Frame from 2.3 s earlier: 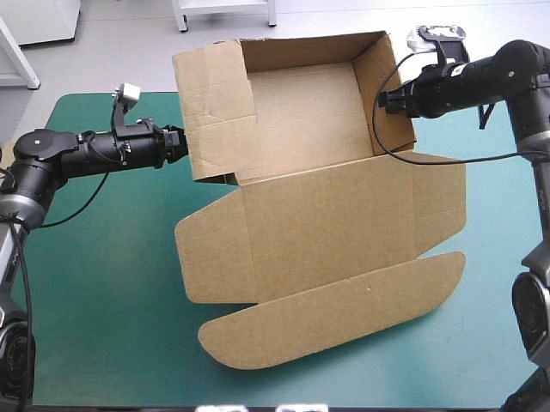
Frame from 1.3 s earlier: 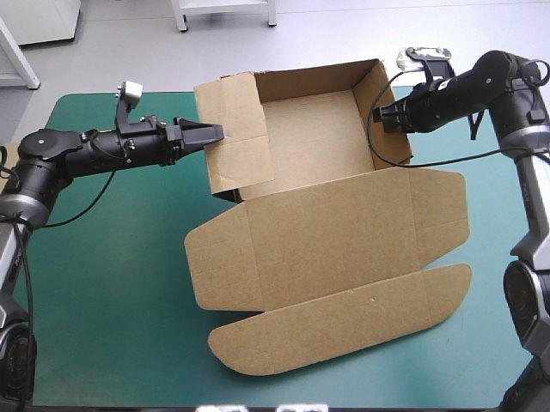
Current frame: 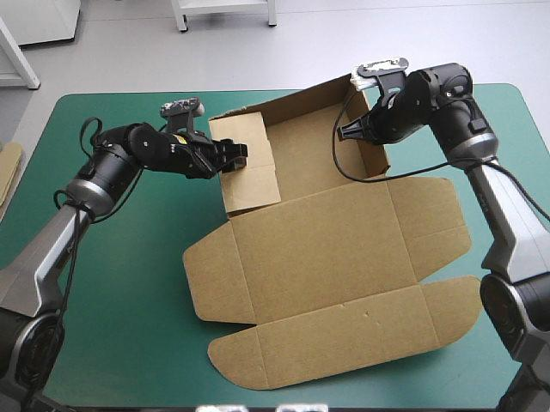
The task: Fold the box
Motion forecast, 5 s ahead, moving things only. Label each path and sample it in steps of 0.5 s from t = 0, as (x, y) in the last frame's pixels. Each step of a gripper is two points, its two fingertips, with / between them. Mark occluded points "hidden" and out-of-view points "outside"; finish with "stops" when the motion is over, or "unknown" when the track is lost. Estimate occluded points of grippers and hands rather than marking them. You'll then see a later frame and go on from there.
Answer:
brown cardboard box: (327, 244) (322, 243) (317, 243) (310, 244) (297, 253) (287, 262) (285, 267) stops
left gripper: (241, 160)/(239, 165) (234, 162)/(232, 167) (228, 164)/(225, 168) (222, 167)/(219, 171) (216, 173)/(212, 175) (212, 179)/(206, 180) (213, 187)/(206, 187) (214, 189)/(206, 190) (212, 184)/(208, 186) (206, 172)/(212, 178) (201, 160)/(216, 169)
right gripper: (359, 135)/(364, 136) (358, 139)/(363, 140) (356, 144)/(362, 144) (354, 150)/(360, 150) (347, 161)/(353, 161) (342, 172)/(348, 172) (339, 179)/(346, 179) (337, 182)/(345, 182) (336, 176)/(345, 176) (335, 159)/(345, 163) (334, 143)/(345, 149)

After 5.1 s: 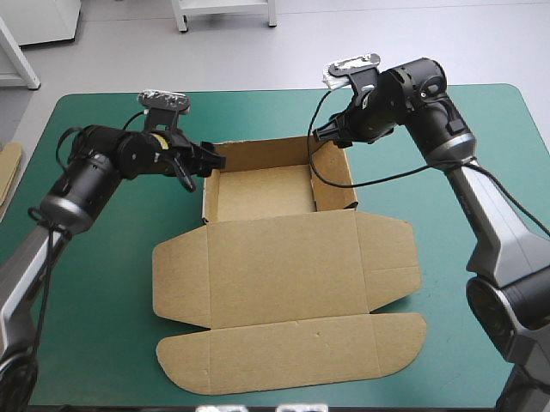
brown cardboard box: (284, 266) (284, 266) (284, 266) (284, 266) (284, 266) (286, 267) (304, 264) (357, 247) (434, 228) (477, 224) (489, 221)
left gripper: (199, 157)/(217, 167) (158, 214)/(187, 211) (130, 231)/(165, 233) (106, 245)/(145, 251) stops
right gripper: (333, 138)/(345, 146) (337, 164)/(353, 174) (337, 165)/(350, 175) (337, 167)/(347, 174) (333, 176)/(354, 174) (334, 185)/(352, 182) (353, 182)/(360, 181) (410, 176)/(417, 176) (506, 183)/(512, 184) outside outside

